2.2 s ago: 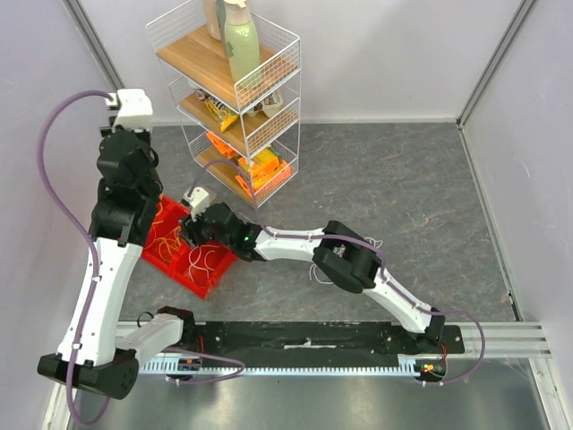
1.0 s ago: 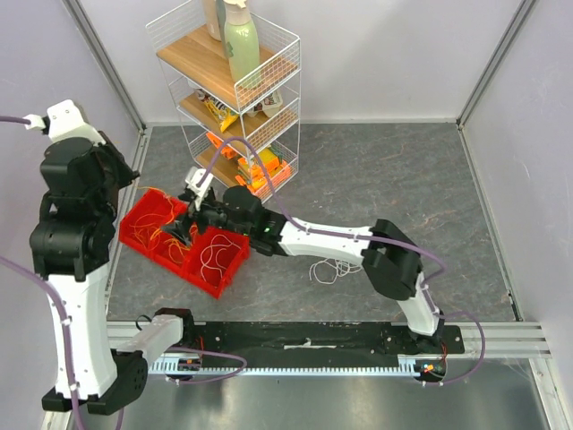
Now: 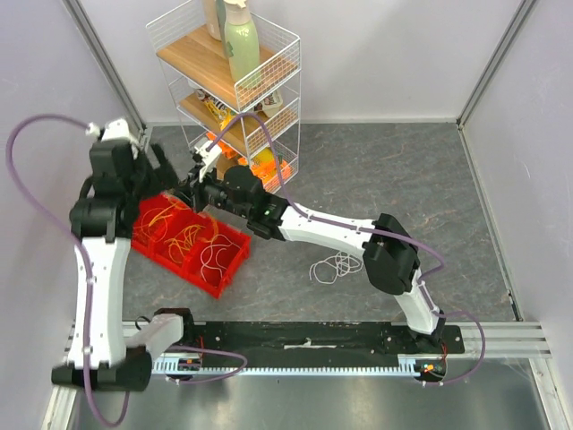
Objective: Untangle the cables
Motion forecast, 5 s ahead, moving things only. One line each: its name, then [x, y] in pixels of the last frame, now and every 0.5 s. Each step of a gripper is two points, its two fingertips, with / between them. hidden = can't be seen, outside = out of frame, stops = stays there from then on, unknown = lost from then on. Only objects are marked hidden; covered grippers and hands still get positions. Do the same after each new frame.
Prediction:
yellow cable: [191, 213] [202, 211] [227, 228] [260, 248] [263, 255] [257, 253] [251, 249] [231, 235] [180, 230] [184, 242] hidden
robot's left gripper: [137, 184]/[171, 172] [149, 227]/[174, 208] [177, 208]/[200, 202] [246, 229]/[258, 237] [263, 235]/[274, 247] [273, 251]/[275, 255] [269, 253]/[272, 258] [246, 239]/[246, 239] [187, 211]/[187, 211] [185, 222]/[185, 222] [185, 230]/[185, 230]
robot's right gripper: [170, 190]/[170, 190] [188, 193]/[188, 193] [226, 206]/[226, 206] [277, 227]/[277, 227] [273, 238]/[273, 238] [268, 240]/[268, 240] [262, 239]/[262, 239] [268, 242]/[285, 226] [295, 248]/[315, 232] [304, 251]/[324, 234] [305, 252]/[325, 236]

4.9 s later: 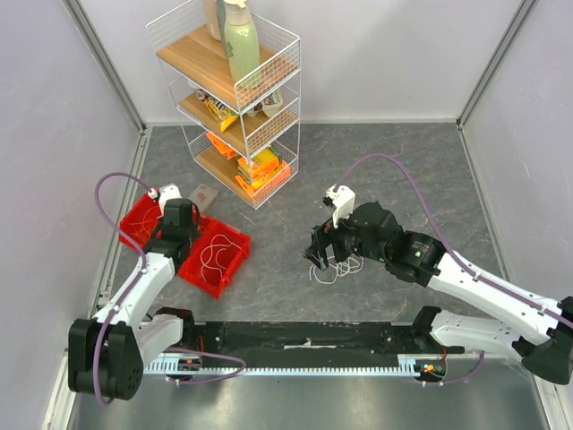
white cable: [335, 267] [335, 267] [335, 267] [335, 267] [335, 267] [333, 265] [321, 256] [306, 261] [274, 252] [233, 244] [178, 226]
white cable: [347, 261] [347, 261] [347, 261] [347, 261] [347, 261] [347, 260] [346, 256] [345, 252] [332, 258] [332, 269] [329, 272]
robot's left gripper: [186, 229]/[186, 229] [181, 234]/[184, 232] [172, 215]/[195, 205] [272, 243]/[286, 248] [311, 253]/[326, 262] [331, 264]/[332, 265] [330, 237]/[330, 237] [317, 244]/[317, 244] [251, 218]/[251, 218] [215, 206]/[215, 206] [162, 192]/[162, 192]
robot's right gripper: [304, 252]/[324, 235] [306, 254]/[326, 237] [308, 254]/[329, 240] [348, 248]/[368, 248] [346, 263]/[362, 260] [346, 259]/[362, 257] [330, 253]/[348, 243] [319, 233]/[322, 232] [329, 242]/[336, 241] [319, 254]/[337, 251] [330, 257]/[341, 256]

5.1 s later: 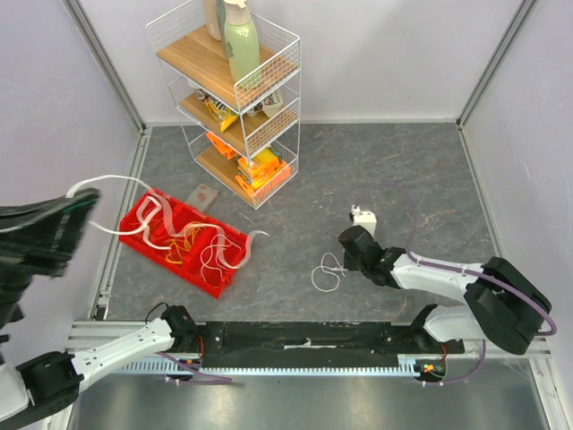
white cable: [161, 221] [155, 227] [182, 220] [186, 222] [179, 225] [199, 211] [189, 227] [196, 241] [214, 250] stops
white cable: [328, 272] [356, 270] stops
robot's left gripper: [99, 187]/[99, 187] [139, 173]/[139, 173] [192, 175]/[192, 175] [146, 165]/[146, 165] [171, 177]/[171, 177] [181, 175]/[181, 175] [166, 188]/[166, 188] [151, 208]/[151, 208] [210, 211]/[210, 211] [209, 248]/[209, 248] [207, 252]/[228, 243]
robot's right gripper: [346, 256]/[350, 255] [368, 243]/[369, 243] [366, 244]/[366, 244] [363, 244]/[363, 244] [362, 244]/[362, 244] [363, 246]/[364, 246] [363, 246]/[364, 246] [362, 248]/[363, 248] [363, 247]/[363, 247] [362, 249]/[363, 249] [358, 254]/[359, 253]

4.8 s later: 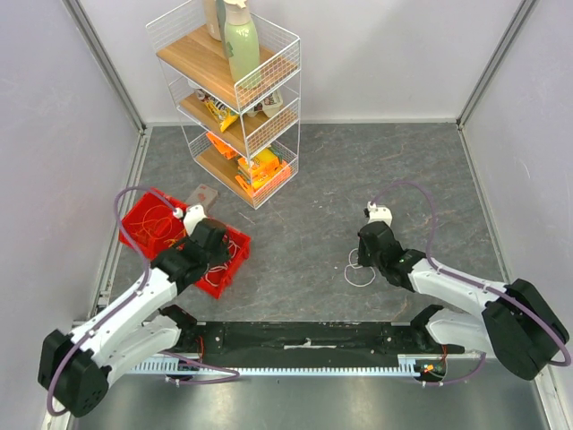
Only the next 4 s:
white cable: [360, 270] [346, 270] [317, 275] [320, 276] [325, 277] [300, 251] [238, 231] [222, 255] [223, 259]
robot's left gripper: [215, 253]/[226, 249] [193, 232]/[214, 223] [250, 242]/[269, 240] [292, 258]/[317, 266] [310, 267]/[320, 272] [294, 237]/[294, 237] [222, 225]/[222, 225] [213, 256]/[213, 256] [212, 253]/[235, 237]
robot's right gripper: [360, 251]/[361, 251] [333, 254]/[334, 254] [303, 259]/[319, 251] [362, 244]/[380, 248] [363, 246]/[381, 249] [363, 247]/[381, 250] stops

